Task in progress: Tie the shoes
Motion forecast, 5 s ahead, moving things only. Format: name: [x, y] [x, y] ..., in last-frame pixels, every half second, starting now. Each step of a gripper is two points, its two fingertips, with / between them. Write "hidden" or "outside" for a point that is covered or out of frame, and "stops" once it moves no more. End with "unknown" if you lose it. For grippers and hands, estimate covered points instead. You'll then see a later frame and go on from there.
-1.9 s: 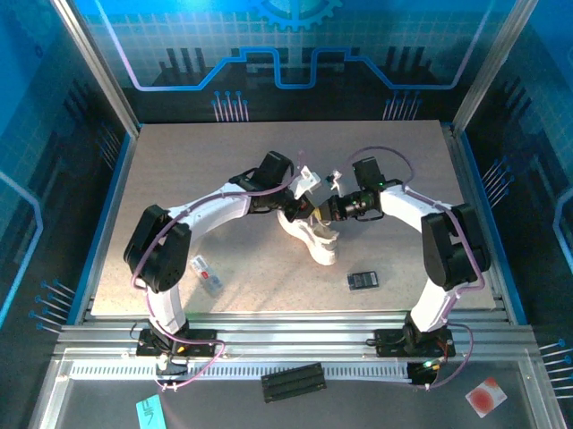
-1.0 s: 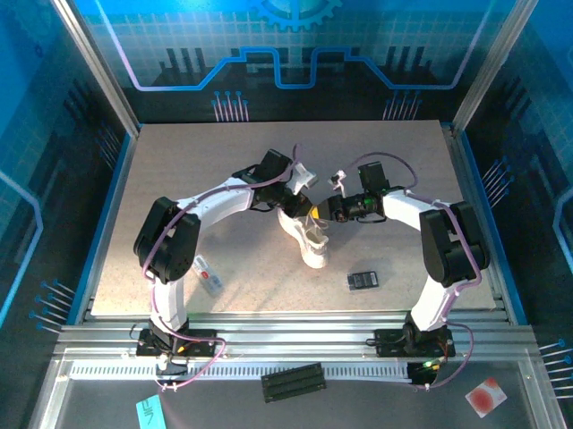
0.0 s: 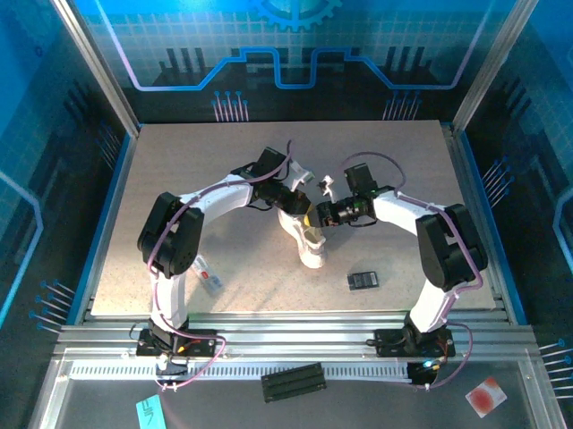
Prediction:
robot's left gripper: [310, 209]/[310, 209] [304, 203]/[310, 207] [295, 191]/[298, 208] [309, 202]/[308, 221] [308, 207]/[306, 229] [315, 213]/[313, 233] [313, 227]/[313, 227] [314, 222]/[314, 222] stops
robot's right gripper: [306, 222]/[313, 221] [309, 222]/[309, 222] [308, 221]/[308, 221] [311, 227]/[312, 227] [313, 231]/[314, 231] [315, 235]/[316, 235] [316, 228]/[323, 222] [322, 226]/[331, 220] [325, 225]/[336, 222] [322, 226]/[333, 225] [319, 228]/[326, 228]

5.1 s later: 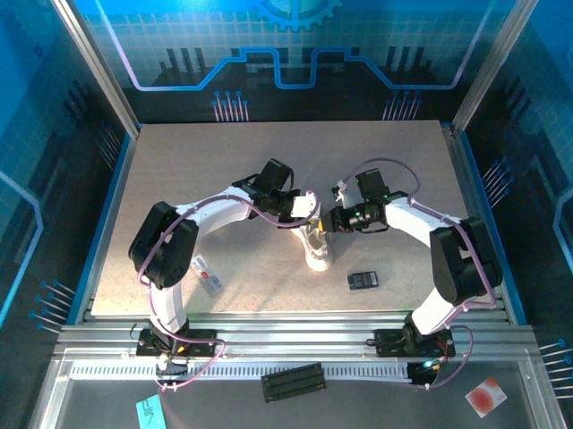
robot's left gripper: [314, 220]/[314, 220] [313, 216]/[312, 223] [306, 216]/[306, 224] [310, 210]/[311, 219] [300, 191]/[299, 212] [317, 210]/[312, 228] [319, 210]/[314, 227] [311, 202]/[306, 218] [326, 209]/[324, 216] [311, 194]/[311, 194] [300, 186]/[300, 204]

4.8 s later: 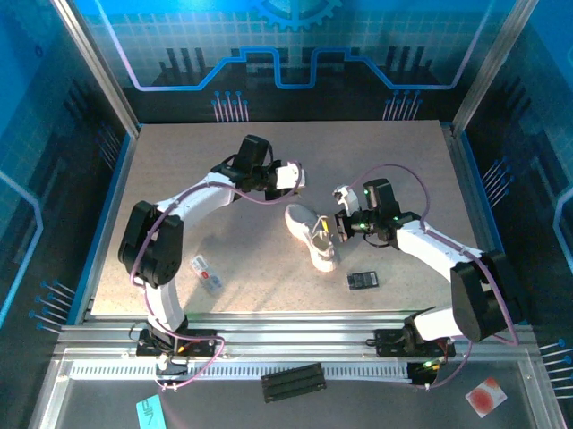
white shoelace: [318, 227] [318, 227] [319, 227] [318, 223] [317, 223] [316, 223] [315, 222] [315, 220] [315, 218] [310, 214] [316, 223]
robot's left gripper: [299, 183]/[299, 188] [315, 197]/[312, 216] [330, 203]/[325, 221] [320, 180]/[319, 197] [289, 170]/[299, 171] [284, 196]/[295, 191] [292, 200]/[302, 196] [297, 196]/[302, 194] [295, 177]/[295, 177] [279, 166]/[279, 166] [314, 212]/[314, 212]

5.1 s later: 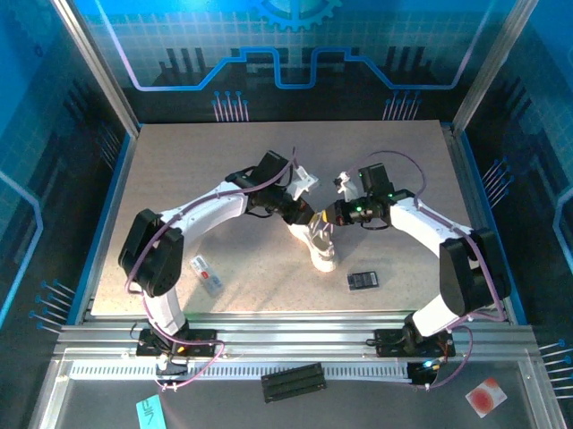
robot's left gripper: [314, 219]/[314, 219] [319, 239]/[320, 239] [321, 234]/[321, 234] [318, 228]/[322, 228] [313, 222]/[322, 224] [302, 214]/[309, 223] [294, 232]/[289, 243] [300, 221]/[293, 229] [294, 179]/[303, 191] [292, 238]/[300, 240] [294, 243]/[303, 244]

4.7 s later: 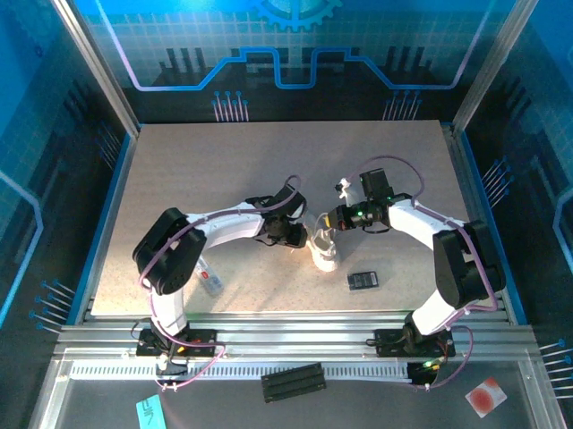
white shoelace: [314, 231] [317, 230] [320, 229] [323, 229] [325, 228] [326, 228] [325, 230] [322, 232] stops
robot's left gripper: [294, 241]/[301, 242] [301, 243]/[301, 243] [316, 218]/[316, 218] [334, 219]/[334, 219] [328, 216]/[328, 216] [325, 215]/[325, 215] [329, 219]/[329, 219] [322, 220]/[322, 220] [326, 225]/[326, 225] [327, 228]/[327, 228] [331, 230]/[331, 230]
robot's right gripper: [327, 221]/[327, 221] [328, 223]/[328, 223] [329, 218]/[329, 218] [332, 219]/[332, 219] [332, 218]/[332, 218] [334, 218]/[334, 218] [332, 216]/[335, 217] [327, 213]/[333, 216] [343, 234]/[346, 236] [339, 243]/[342, 244] [333, 237]/[337, 238]

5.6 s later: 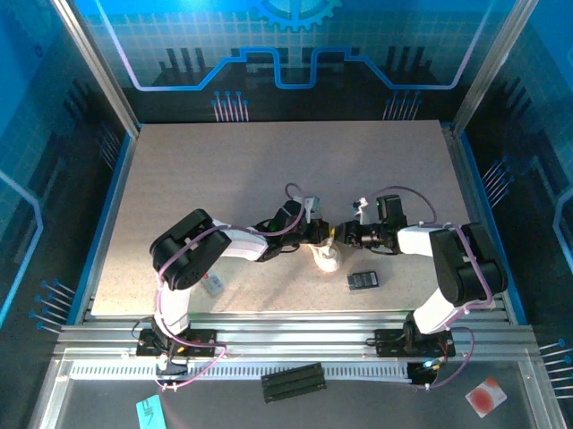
white shoelace: [322, 235] [322, 235] [325, 235] [326, 235] [328, 231] [328, 228] [327, 228] [323, 228] [322, 224] [325, 217] [327, 212]
robot's left gripper: [330, 229]/[330, 229] [330, 228]/[330, 228] [330, 229]/[336, 229] [318, 221]/[327, 223] [319, 206]/[325, 215] [333, 214]/[339, 226] [334, 215]/[334, 215] [317, 213]/[317, 213] [312, 209]/[312, 209] [305, 207]/[305, 207] [271, 195]/[271, 195]
robot's right gripper: [330, 235]/[334, 237] [330, 235]/[330, 235] [336, 235]/[336, 235] [343, 235]/[343, 235] [344, 223]/[344, 223] [341, 219]/[341, 219] [333, 214]/[339, 215] [345, 229]/[359, 228] [331, 237]/[344, 226] [346, 211]/[346, 211] [367, 196]/[367, 196]

